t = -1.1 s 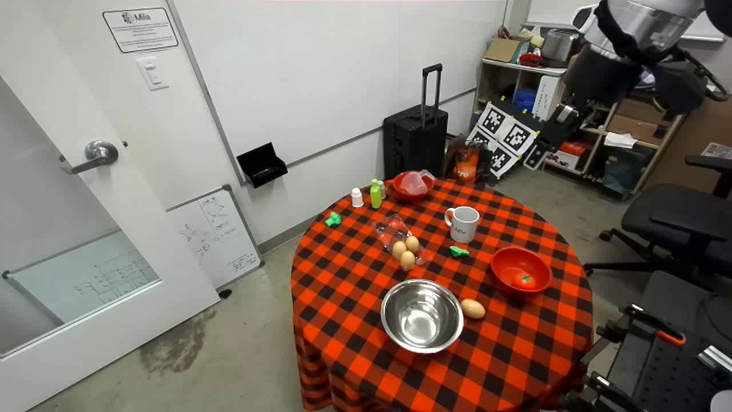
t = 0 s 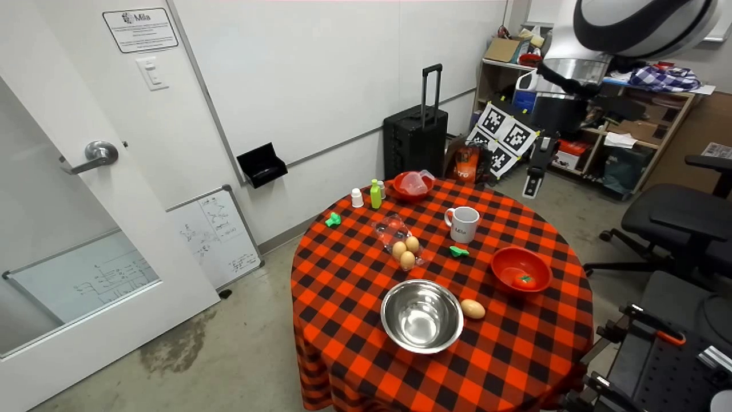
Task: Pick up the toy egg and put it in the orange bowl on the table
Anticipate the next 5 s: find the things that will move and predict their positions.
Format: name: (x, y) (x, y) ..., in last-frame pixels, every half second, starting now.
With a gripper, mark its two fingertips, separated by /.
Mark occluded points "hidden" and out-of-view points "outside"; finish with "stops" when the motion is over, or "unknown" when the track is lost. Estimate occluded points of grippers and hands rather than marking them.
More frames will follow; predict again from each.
gripper: (534, 186)/(528, 196) (504, 213)/(495, 226) (489, 232)/(480, 248) (490, 240)/(487, 260) (483, 242)/(481, 262) (478, 246)/(476, 267) (473, 270)/(472, 296) (477, 281)/(476, 309) (477, 288)/(476, 318) (475, 287)/(475, 317) (472, 291)/(472, 319)

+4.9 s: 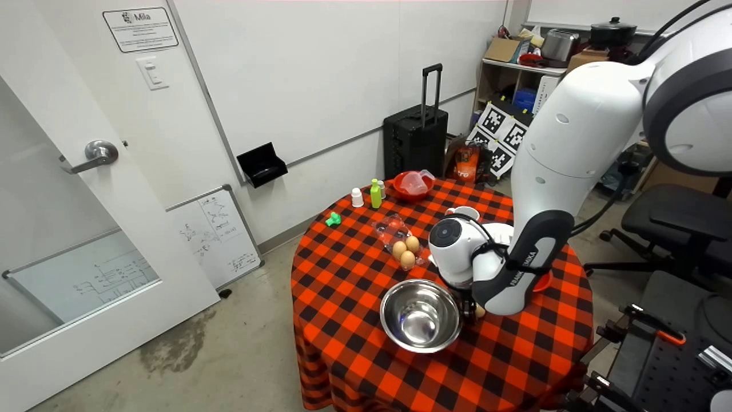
tan toy egg: (472, 309) (472, 304) (472, 302) hidden (455, 271) (446, 276) (433, 287) (422, 306) hidden hidden (415, 327)
gripper: (472, 290)/(473, 319) (470, 297)/(470, 313) (469, 296)/(469, 309) (465, 285)/(464, 299) (457, 268)/(456, 283) (437, 268)/(437, 283) (425, 282)/(425, 297) (414, 304)/(415, 319) (412, 320)/(414, 334) (407, 310)/(410, 336) (404, 302)/(407, 332)

